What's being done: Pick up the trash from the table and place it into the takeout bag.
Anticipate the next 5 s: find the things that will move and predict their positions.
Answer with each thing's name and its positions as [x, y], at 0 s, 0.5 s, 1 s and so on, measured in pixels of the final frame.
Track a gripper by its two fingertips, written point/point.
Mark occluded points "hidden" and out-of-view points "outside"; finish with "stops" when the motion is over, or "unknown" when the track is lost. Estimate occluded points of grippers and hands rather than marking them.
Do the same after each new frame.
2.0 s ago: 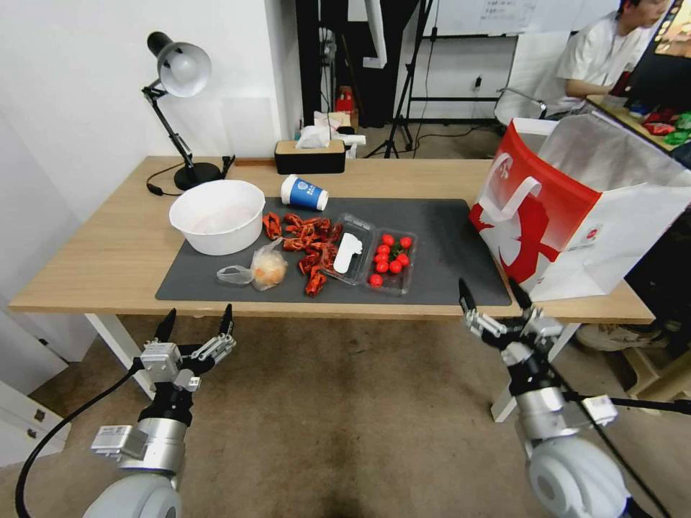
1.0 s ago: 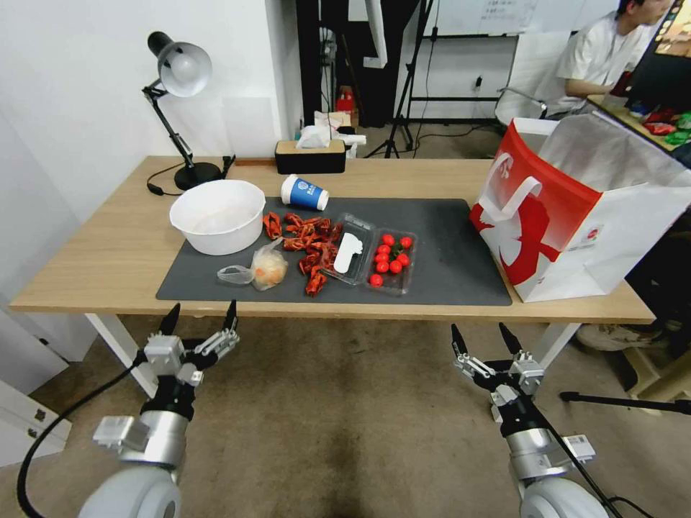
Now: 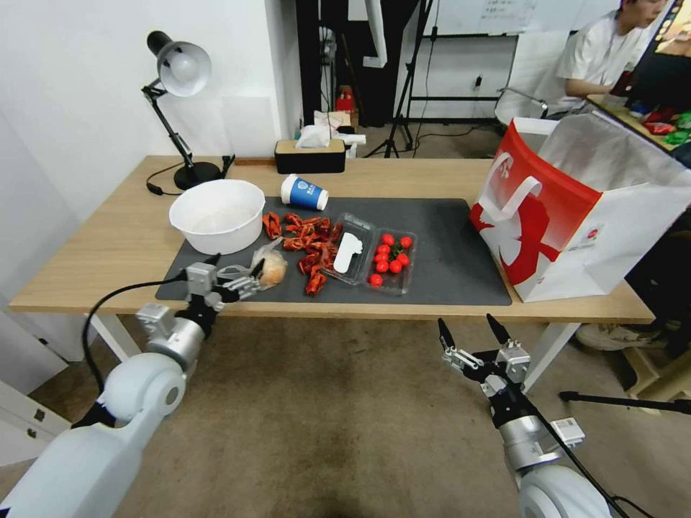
small clear plastic bag with food: [261, 268] [261, 264] [260, 261] [259, 257] [283, 212] [360, 149] [487, 115] hidden hidden hidden hidden
robot's left gripper: [218, 254]/[261, 259] [246, 264]/[285, 272] [243, 265]/[279, 271] [253, 263]/[267, 266] [275, 233]/[277, 234] [358, 151]/[360, 152] [492, 121]/[494, 122] [564, 130]/[566, 132] [574, 146]/[575, 148] [564, 137]/[576, 165] [564, 117]/[591, 166]
robot's right gripper: [488, 313]/[441, 318] [501, 317]/[454, 320] [505, 320]/[458, 322] [504, 319]/[457, 321] [502, 320]/[455, 321] [502, 318]/[454, 321] [501, 319]/[451, 322] [513, 322]/[462, 324] [514, 323]/[464, 325] [513, 321]/[463, 323] [508, 321]/[459, 323]

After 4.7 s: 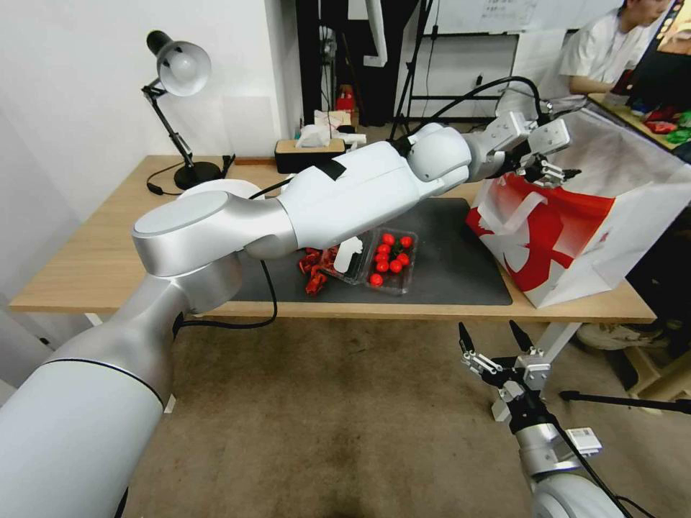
robot's left gripper: [564, 131]/[581, 171] [561, 94]/[595, 140] [471, 88]/[517, 113] [373, 130]/[418, 149] [301, 186]/[348, 201] [257, 248]/[305, 258] [200, 299]/[251, 304] [193, 311]/[244, 314] [198, 306]/[248, 310] [212, 290]/[261, 295] [234, 200]/[278, 209]
robot's right gripper: [512, 321]/[462, 323] [506, 322]/[457, 324] [495, 315]/[448, 318] [498, 321]/[452, 323] [503, 318]/[455, 321] [505, 317]/[456, 320] [503, 313]/[453, 317] stops

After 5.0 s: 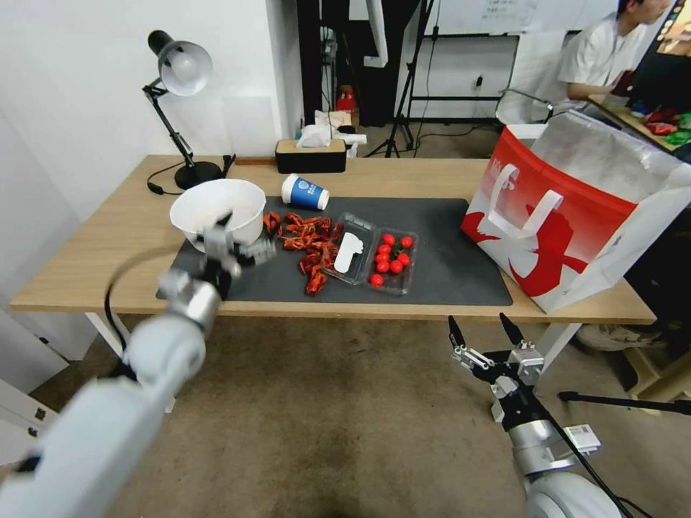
blue and white paper cup: [303, 193] [303, 193] [303, 193] [303, 193] [304, 194] [304, 194] [306, 195] [309, 193] [322, 174] [377, 85] [545, 42]
robot's left gripper: [234, 200]/[278, 209] [267, 131]/[308, 130] [275, 151]/[312, 152] [275, 167]/[312, 168] [277, 178]/[312, 179] [278, 185]/[312, 182] [284, 187]/[314, 182] [293, 187]/[305, 185] [305, 167]/[314, 164] [358, 70]/[368, 66] [513, 18]/[531, 17]
robot's right gripper: [502, 313]/[452, 316] [507, 314]/[456, 317] [515, 317]/[464, 318] [516, 321]/[464, 322] [514, 322]/[463, 324] [514, 321]/[463, 323] [514, 320]/[463, 322] stops

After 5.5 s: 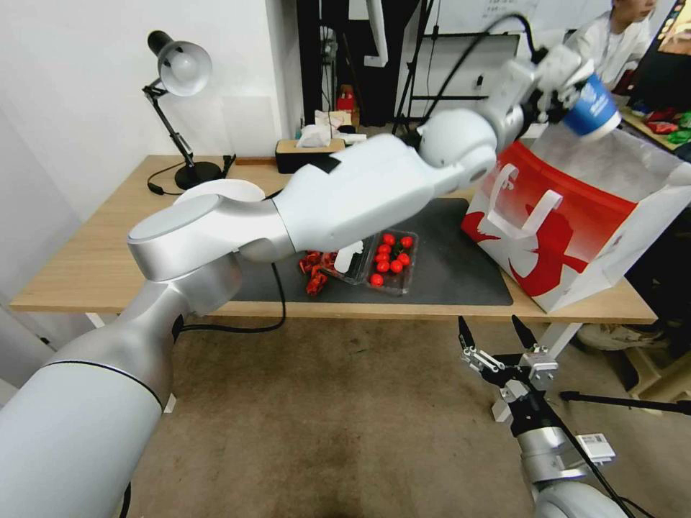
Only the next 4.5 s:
blue and white paper cup: [586, 105] [582, 140] hidden hidden hidden hidden hidden hidden hidden hidden
robot's left gripper: [572, 73]/[587, 81] [569, 111]/[582, 121] [547, 94]/[586, 119] [429, 115]/[477, 135] [345, 165]/[389, 180] [253, 225]/[303, 237] [198, 287]/[252, 292] [199, 322]/[252, 323] stops
robot's right gripper: [514, 316]/[462, 316] [511, 317]/[460, 317] [511, 314]/[460, 315] [505, 316]/[455, 317] [503, 315]/[453, 316] [503, 310]/[450, 315] [505, 308]/[451, 312] [505, 316]/[452, 318] [499, 318]/[447, 320] [499, 318]/[447, 320]

